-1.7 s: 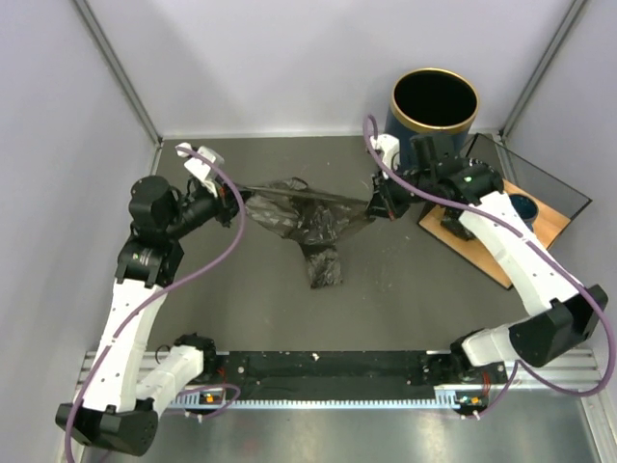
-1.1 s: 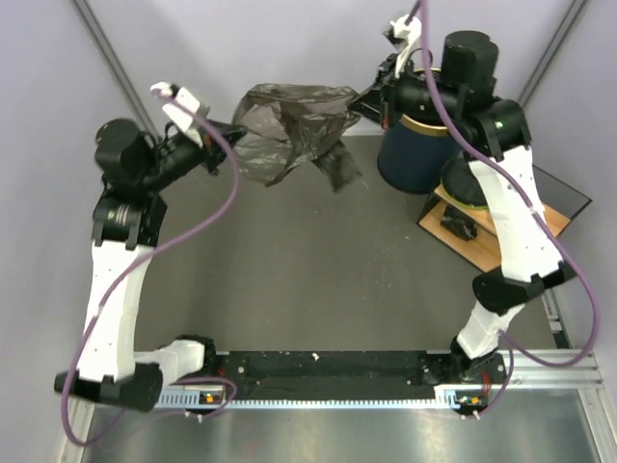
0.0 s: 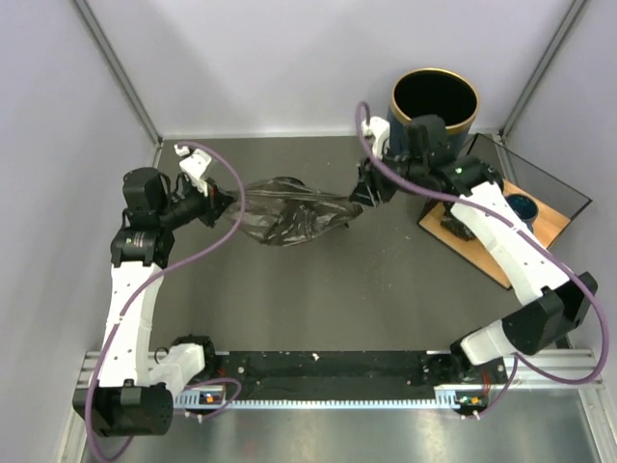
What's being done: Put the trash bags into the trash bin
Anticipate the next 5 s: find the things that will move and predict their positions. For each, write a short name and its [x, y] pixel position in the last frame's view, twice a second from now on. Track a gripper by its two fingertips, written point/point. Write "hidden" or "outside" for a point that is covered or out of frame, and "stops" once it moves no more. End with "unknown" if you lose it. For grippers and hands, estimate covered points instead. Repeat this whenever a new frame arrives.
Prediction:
black plastic trash bag: [291, 210] [272, 223] [256, 235] [271, 238] [293, 199] [303, 198] [301, 206] [294, 231] [295, 244] [311, 233] [312, 228]
robot's left gripper: [238, 196]/[238, 196] [250, 199]/[250, 199] [259, 199]/[259, 199] [266, 202]/[266, 202] [231, 189]/[249, 195] [273, 217]/[283, 224] [261, 213]/[261, 213] [278, 212]/[278, 212] [278, 221]/[278, 221] [272, 224]/[285, 239] [293, 222]/[302, 239]
robot's right gripper: [349, 198]/[356, 190] [332, 235]/[349, 233] [282, 218]/[302, 194] [274, 218]/[279, 213] [323, 173]/[323, 173] [326, 173]/[326, 173] [340, 180]/[346, 177] [303, 203]/[322, 171] [296, 216]/[303, 201] [307, 199]/[307, 199] [306, 199]/[306, 199]

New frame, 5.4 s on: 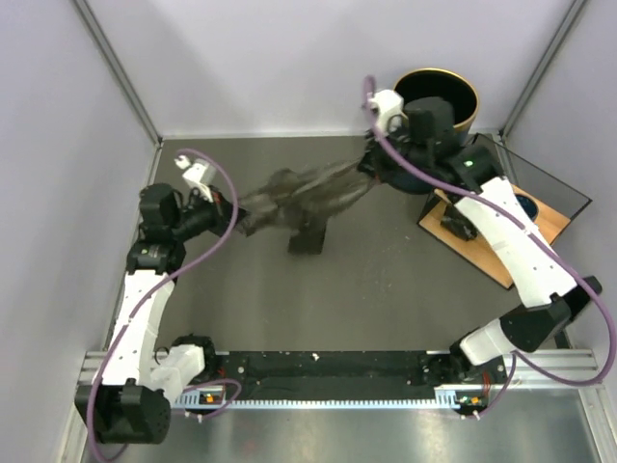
black plastic trash bag: [306, 201] [295, 183] [292, 171] [292, 170] [302, 208] [292, 182] [287, 157] [304, 205] [292, 199] [287, 194] [283, 235]
robot's left gripper: [251, 211]/[251, 211] [209, 200]/[209, 200] [268, 165]/[268, 165] [288, 200]/[288, 200] [221, 132]/[221, 132] [267, 264]/[267, 264] [231, 143]/[231, 143] [273, 248]/[273, 248] [247, 163]/[247, 163] [248, 193]/[248, 193] [236, 219]/[236, 219]
robot's right gripper: [356, 168]/[356, 168] [389, 148]/[389, 148] [342, 121]/[342, 121] [329, 188]/[329, 188] [361, 118]/[361, 118] [343, 251]/[343, 251] [379, 90]/[379, 90] [347, 270]/[347, 270] [343, 159]/[343, 159] [328, 192]/[328, 192] [310, 200]/[310, 200]

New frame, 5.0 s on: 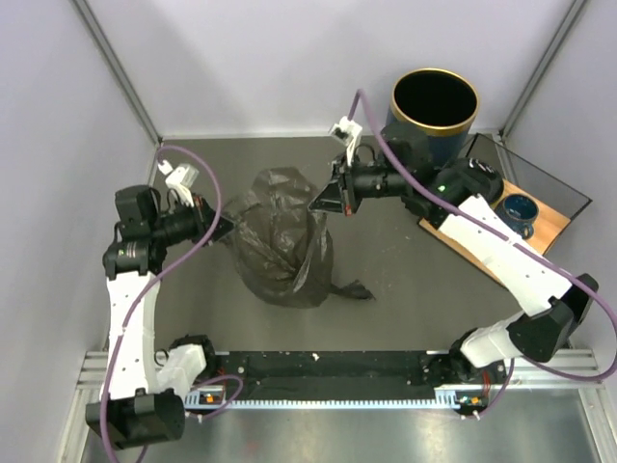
black plastic trash bag: [282, 239] [270, 233] [270, 237] [269, 237] [261, 245] [244, 226] [259, 236] [233, 234] [195, 229] [184, 252] [183, 255]
robot's left gripper: [236, 223]/[237, 224] [255, 223]/[257, 226] [309, 238]/[309, 238] [272, 227]/[282, 226] [248, 196]/[259, 199] [236, 166]/[255, 202] [288, 183]/[290, 190] [220, 142]/[220, 142] [175, 163]/[175, 163] [167, 165]/[196, 193] [184, 190]/[213, 220]
robot's right gripper: [308, 205]/[308, 205] [298, 199]/[298, 199] [284, 183]/[284, 183] [303, 168]/[303, 168] [273, 178]/[273, 178] [268, 179]/[268, 179] [272, 194]/[272, 194] [304, 172]/[315, 154] [344, 150]/[367, 125] [383, 140]/[409, 114] [390, 135]/[412, 108]

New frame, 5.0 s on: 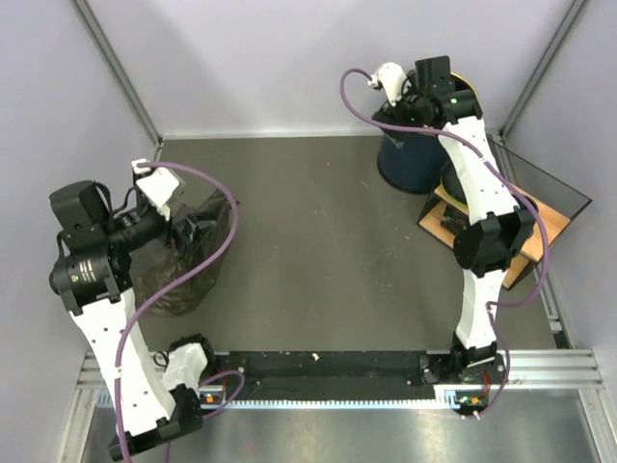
black plastic trash bag: [183, 256] [184, 256] [188, 255] [191, 255] [195, 256] [197, 256] [197, 256] [198, 256] [200, 256] stops
blue trash bin outer shell: [427, 130] [425, 131] [411, 139] [373, 160] [338, 205] [338, 218] [338, 218] [338, 218] [336, 223] [332, 232] [332, 229]
gold bin rim ring: [435, 100] [433, 102] [417, 112] [377, 133] [341, 178] [339, 196] [339, 196] [339, 196] [336, 201] [331, 212] [332, 208]
black inner trash bin: [425, 134] [424, 135] [410, 142] [373, 163] [338, 208] [338, 220] [338, 220] [338, 220] [336, 225] [333, 236] [334, 240]
robot's left gripper: [184, 190]/[214, 220] [182, 181]/[215, 208] [179, 167]/[212, 193] [179, 159]/[210, 179] [218, 164]/[243, 180] [251, 172]/[275, 186] [280, 152]/[301, 170] [286, 168]/[308, 182] [296, 183]/[310, 189] [299, 186]/[299, 186] [301, 179]/[301, 179]
robot's right gripper: [391, 136]/[412, 109] [397, 150]/[406, 135] [398, 155]/[398, 155] [357, 180]/[357, 180] [336, 228]/[336, 228] [336, 230]/[342, 204] [382, 174]/[400, 165] [374, 189]/[394, 182] [369, 201]/[384, 199] [371, 196]/[379, 194] [367, 185]/[384, 179]

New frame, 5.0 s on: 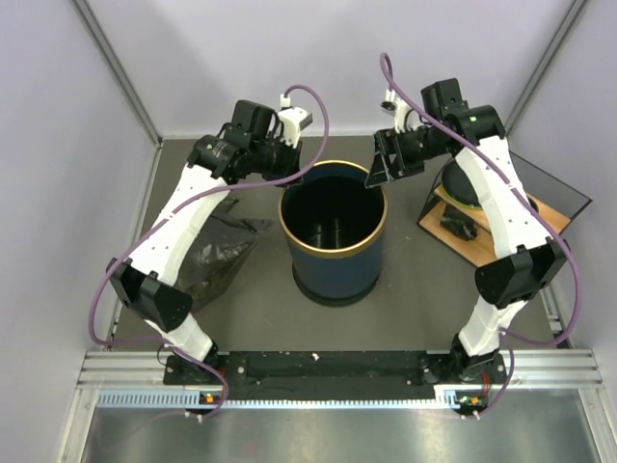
black plastic trash bag: [204, 256] [207, 256] [207, 256] [207, 256] [207, 256] [214, 254] [237, 238] [255, 219] stops
blue trash bin outer shell: [333, 230] [330, 218] [321, 207] [316, 190] [280, 136] [213, 121] [202, 143] [210, 133] stops
gold bin rim ring: [333, 208] [328, 201] [317, 194] [306, 186] [263, 137] [212, 97] [203, 98] [192, 89] [195, 92] [197, 95] [200, 99]
robot's left gripper: [301, 180]/[301, 180] [300, 163]/[300, 163] [292, 146]/[292, 146] [275, 134]/[275, 134] [226, 94]/[226, 94] [135, 59]/[135, 59] [165, 114]/[165, 114] [129, 79]/[129, 79] [151, 108]/[151, 108] [161, 114]/[161, 114] [158, 110]/[162, 109]
robot's right gripper: [367, 186]/[384, 180] [365, 163]/[386, 151] [384, 126]/[407, 119] [384, 125]/[407, 118] [384, 126]/[408, 118] [383, 129]/[406, 122] [384, 142]/[409, 135] [384, 143]/[408, 137] [383, 148]/[407, 143] stops

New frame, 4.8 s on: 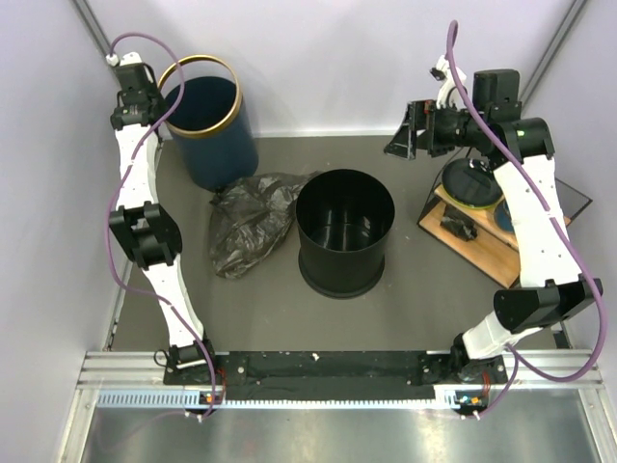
robot's left gripper: [160, 111]/[160, 111] [156, 107]/[167, 102] [149, 96]/[173, 89] [175, 89]/[204, 113] [208, 125]/[226, 154] [214, 118]/[226, 146] [217, 114]/[228, 141] [215, 103]/[227, 130] [212, 94]/[225, 122] [213, 90]/[230, 122] [222, 178]/[236, 213]
robot's right gripper: [384, 150]/[410, 145] [385, 150]/[411, 144] [384, 152]/[410, 145] [382, 157]/[405, 149] [380, 169]/[403, 162] stops

